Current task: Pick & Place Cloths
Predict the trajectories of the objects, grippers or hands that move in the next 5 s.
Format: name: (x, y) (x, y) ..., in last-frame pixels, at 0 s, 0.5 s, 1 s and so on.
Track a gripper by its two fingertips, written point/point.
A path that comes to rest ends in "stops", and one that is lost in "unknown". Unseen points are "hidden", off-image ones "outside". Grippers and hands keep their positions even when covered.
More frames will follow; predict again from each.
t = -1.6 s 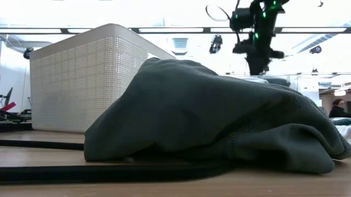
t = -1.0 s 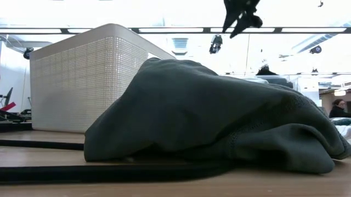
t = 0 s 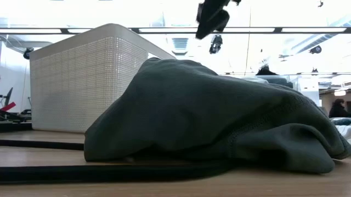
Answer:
dark gray Puma garment: (214, 118) (214, 108) (215, 98) (215, 88) (228, 68) (242, 49) (255, 30) (256, 51) (256, 78) (258, 86) (259, 90)
robot's right gripper: (203, 23)/(198, 40) (172, 46)/(160, 69) (174, 66)/(173, 68) (194, 9)/(194, 9) outside outside outside outside (259, 32)/(259, 32) (253, 59)/(253, 59) (261, 86)/(261, 86)

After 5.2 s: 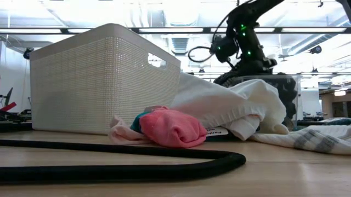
robot's right gripper: (270, 95)/(270, 95) (267, 85)/(267, 84) (239, 57)/(246, 59) (231, 73)/(238, 74) (238, 79)/(238, 79) (264, 66)/(264, 66) (262, 67)/(266, 67) (244, 23)/(253, 32) outside/(241, 11) (235, 72)/(231, 79) (243, 111)/(242, 111)

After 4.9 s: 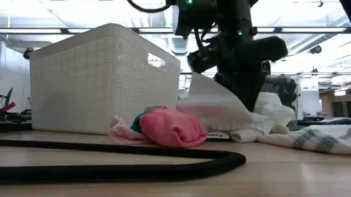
white garment: (234, 111) (238, 84) (243, 57) (250, 40) (261, 62) (262, 67) (262, 67) (262, 67) (262, 67) (262, 67) hidden
dark teal garment: (336, 124) (336, 124) (336, 124) (336, 124) (336, 124) (336, 124) (336, 124) (336, 124) (336, 124) (330, 120) (301, 99)
white socks with gray stripes: (307, 137) (307, 137) (307, 137) (307, 137) (307, 137) (307, 137) (307, 137) (307, 137) (307, 137) (305, 137) (297, 136)
robot's right gripper: (246, 121)/(243, 120) (227, 35)/(227, 36) (230, 7)/(230, 7) (242, 22)/(242, 22) (246, 62)/(247, 62) (243, 68)/(246, 68) (246, 22)/(252, 30) outside/(299, 3) outside outside outside

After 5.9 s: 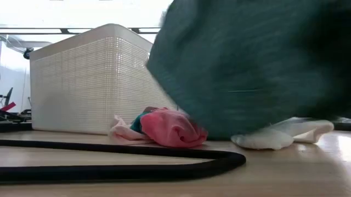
dark teal garment: (250, 63) (190, 37) (142, 16) hidden hidden hidden hidden hidden hidden hidden hidden
dark blue socks: hidden hidden (222, 125) (222, 125) (222, 125) (222, 125) (222, 125) (222, 125) (217, 119) (199, 89) (181, 58)
white socks with gray stripes: (282, 134) (282, 134) (282, 134) (282, 134) (282, 134) (282, 134) (282, 134) (282, 134) (283, 134) (287, 134) (290, 135)
robot's right gripper: outside outside outside (139, 6)/(144, 15) outside/(158, 5) (181, 2)/(187, 19) (208, 60)/(211, 67) (218, 109)/(218, 109) (223, 135)/(226, 135) (211, 106)/(211, 106) (186, 34)/(187, 34)

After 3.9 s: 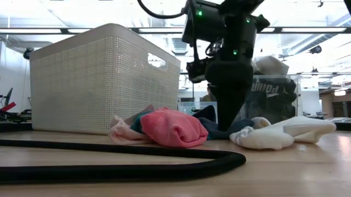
dark blue socks: (221, 125) (203, 95) (185, 64) (183, 43) (191, 29) (192, 23) (193, 25) (198, 47) (200, 83) (201, 110) (201, 115)
white socks with gray stripes: (282, 134) (286, 134) (289, 135) stops
robot's right gripper: (221, 133)/(223, 132) (213, 116)/(214, 116) (191, 48)/(191, 48) outside outside outside outside (188, 24)/(188, 24) (192, 62)/(192, 62) (191, 66)/(200, 71) (193, 40)/(199, 53)

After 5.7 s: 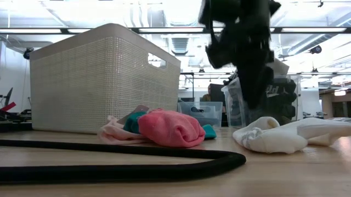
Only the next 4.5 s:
white socks with gray stripes: (291, 135) (291, 136) (247, 119) (216, 86) (199, 58) (201, 80) (202, 103) (204, 106) stops
robot's right gripper: (245, 100)/(251, 109) (252, 138)/(261, 141) (217, 104)/(218, 104) (198, 49)/(198, 49) (196, 35)/(196, 35) (198, 58)/(198, 58) (203, 85)/(204, 85) (182, 58)/(190, 64) (191, 40)/(195, 52) (175, 63)/(177, 76)

